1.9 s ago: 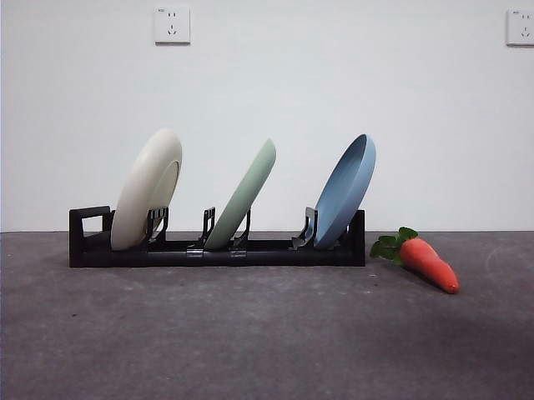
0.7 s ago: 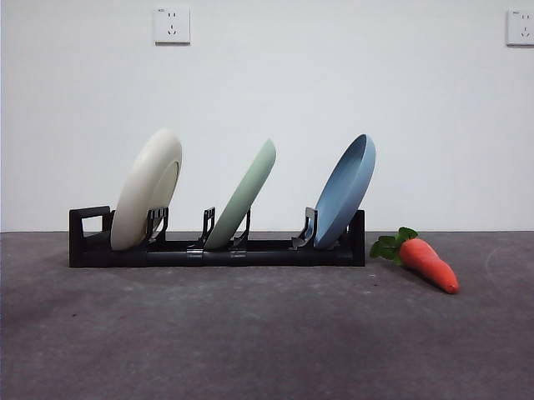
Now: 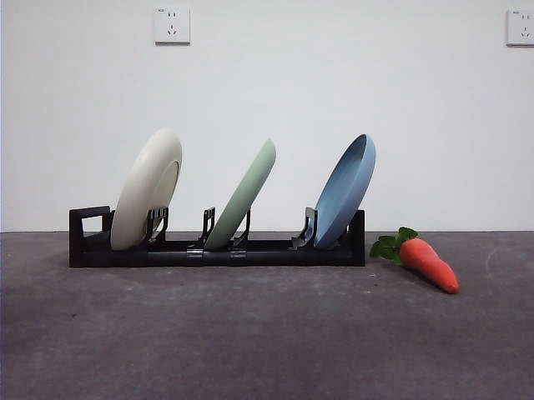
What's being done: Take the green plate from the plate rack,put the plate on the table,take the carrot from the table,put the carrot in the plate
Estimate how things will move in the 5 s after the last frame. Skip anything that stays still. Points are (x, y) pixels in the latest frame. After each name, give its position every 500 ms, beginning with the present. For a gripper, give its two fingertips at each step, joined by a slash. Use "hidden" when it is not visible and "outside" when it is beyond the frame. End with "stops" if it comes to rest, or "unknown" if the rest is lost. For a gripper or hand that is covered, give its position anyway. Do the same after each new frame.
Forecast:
green plate: (241, 195) (241, 195) (241, 195) (241, 195) (241, 195) (249, 155) (218, 78) (248, 168) (249, 282) (252, 292) (252, 292)
left gripper: outside outside outside (247, 171)/(300, 173) (256, 169)/(280, 174) (258, 123)/(276, 128) (244, 39)/(256, 47) (271, 153)/(281, 169) (261, 286)/(267, 308) (312, 293)/(289, 347) (244, 28)/(281, 18)
right gripper: outside outside outside outside outside outside outside outside outside (499, 60)/(532, 77) (425, 178)/(495, 196)

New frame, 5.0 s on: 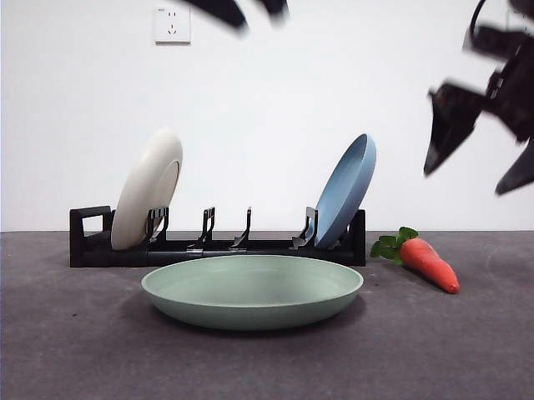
orange carrot with green leaves: (418, 259) (418, 259) (427, 226) (379, 152) (285, 219) (254, 270) (245, 275) stops
right gripper: (426, 175)/(496, 194) (404, 240)/(462, 246) (408, 238)/(450, 233) (361, 168)/(399, 157) (268, 238)/(307, 224) (239, 289)/(280, 277) (272, 152)/(343, 177) outside outside outside outside

